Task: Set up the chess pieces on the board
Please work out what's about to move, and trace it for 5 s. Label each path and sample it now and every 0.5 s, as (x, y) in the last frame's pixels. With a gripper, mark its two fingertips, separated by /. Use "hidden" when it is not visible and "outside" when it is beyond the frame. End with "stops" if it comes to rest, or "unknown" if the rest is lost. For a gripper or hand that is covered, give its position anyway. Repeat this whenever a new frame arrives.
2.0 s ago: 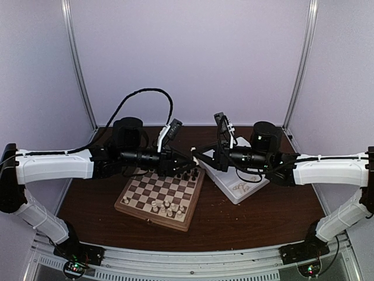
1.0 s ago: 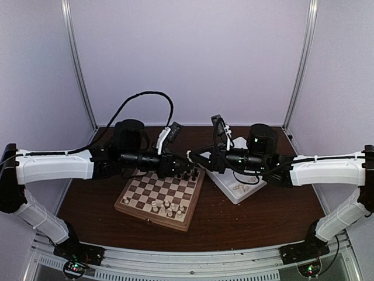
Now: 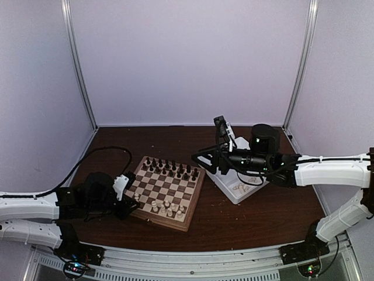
white chess piece: (137, 198) (140, 200) (143, 202) (144, 203) (143, 204) (142, 206) (142, 206) (142, 205) (144, 204) (153, 174) (155, 173)
left gripper: (139, 205)/(137, 202) (142, 207)/(140, 204) (145, 208)/(143, 205) (146, 209)/(144, 206) (146, 209)/(144, 207) (145, 209)/(143, 206) (144, 207)/(142, 204) (144, 207)/(142, 204) (144, 205)/(142, 203) (144, 204)/(143, 202) (143, 193)/(143, 190)

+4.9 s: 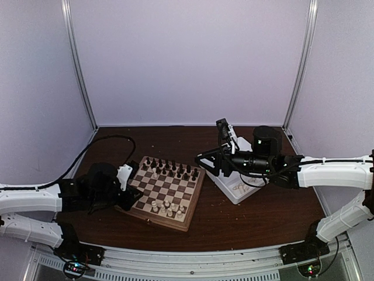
left gripper: (143, 195)/(142, 193) (149, 176)/(150, 172) (155, 177)/(158, 172) (155, 177)/(158, 173) (155, 176)/(158, 173) (154, 176)/(158, 173) (154, 176)/(158, 174) (154, 176)/(157, 174) (154, 176)/(157, 174) (149, 179)/(152, 177) (143, 182)/(147, 180)
right gripper: (195, 160)/(195, 157) (195, 160)/(196, 157) (200, 160)/(200, 158) (203, 159)/(203, 157) (206, 158)/(207, 155) (209, 156)/(210, 154) stops

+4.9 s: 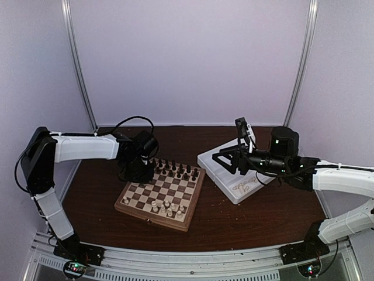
white chess piece: hidden hidden (145, 179) (152, 184) (165, 190) (174, 192) hidden hidden hidden hidden hidden
left gripper: (144, 182)/(147, 180) (142, 182)/(145, 180) (144, 184)/(147, 181) (151, 188)/(153, 185) (163, 194)/(165, 191) (171, 196)/(172, 192) (173, 196)/(175, 193) (173, 196)/(175, 193) (172, 189)/(174, 186) (164, 181)/(165, 177) (164, 176)/(165, 173)
right gripper: (212, 157)/(213, 155) (210, 156)/(210, 153) (207, 156)/(207, 153) (205, 165)/(205, 162) (197, 195)/(194, 173) (183, 202)/(179, 182) (176, 200)/(173, 186) (175, 196)/(175, 189) (174, 190)/(174, 186) (167, 183)/(168, 180) (165, 180)/(166, 177)

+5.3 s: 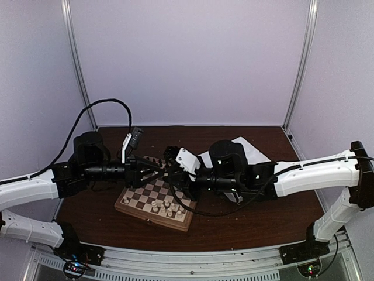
white chess piece: hidden hidden (157, 176) (139, 191) (142, 201) (145, 203) stops
left gripper: (164, 174)/(164, 170) (161, 174)/(161, 171) (157, 175)/(157, 172) (139, 192)/(142, 189) (142, 202)/(145, 199) (145, 205)/(148, 202) (147, 207)/(150, 203) (145, 204)/(149, 199) (141, 190)/(144, 186) (137, 175)/(140, 171) (141, 172)/(143, 168)
right gripper: (164, 179)/(164, 176) (163, 180)/(164, 175) (162, 181)/(164, 174) (184, 171)/(187, 168) (194, 169)/(196, 166) (196, 170)/(198, 167) (197, 170)/(199, 167) (204, 165)/(205, 162) (222, 153)/(223, 150) (242, 143)/(242, 139) (241, 150)/(243, 146)

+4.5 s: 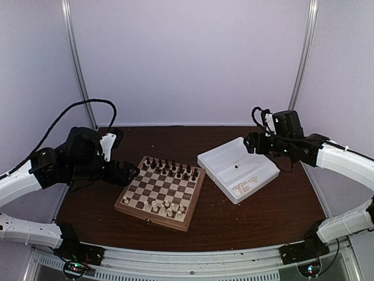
left gripper: (137, 174)/(140, 170) (141, 172)/(143, 168) (145, 170)/(146, 166) (146, 172)/(147, 168) stops
right gripper: (244, 143)/(244, 139) (241, 150)/(242, 147) (237, 157)/(241, 155) (236, 161)/(241, 161) (235, 164)/(241, 167) (237, 165)/(243, 167) (238, 166)/(243, 168) (238, 164)/(244, 166) (239, 158)/(245, 161) (238, 162)/(245, 165) (237, 167)/(244, 169)

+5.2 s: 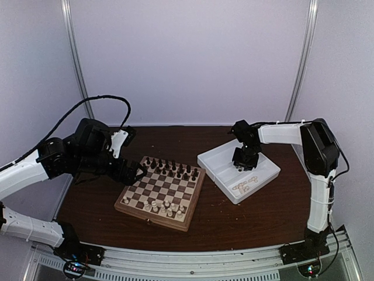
black chess pawn: (240, 170) (240, 170) (240, 169) (241, 163) hidden hidden hidden (224, 169) (221, 174) stops
left gripper: (146, 174)/(147, 170) (146, 174)/(147, 170) (146, 174)/(147, 170) (147, 174)/(148, 170) (155, 173)/(156, 169) (175, 172)/(175, 168) (192, 171)/(193, 167) (213, 165)/(213, 162) (222, 165)/(222, 162) (222, 170)/(224, 166) (222, 171)/(224, 167)
right gripper: (237, 168)/(244, 170) (237, 169)/(243, 171) (238, 168)/(242, 169) (240, 161)/(244, 162) (244, 157)/(247, 159) (239, 164)/(240, 163) (229, 169)/(230, 166) (224, 170)/(224, 168) (220, 175)/(220, 173) stops

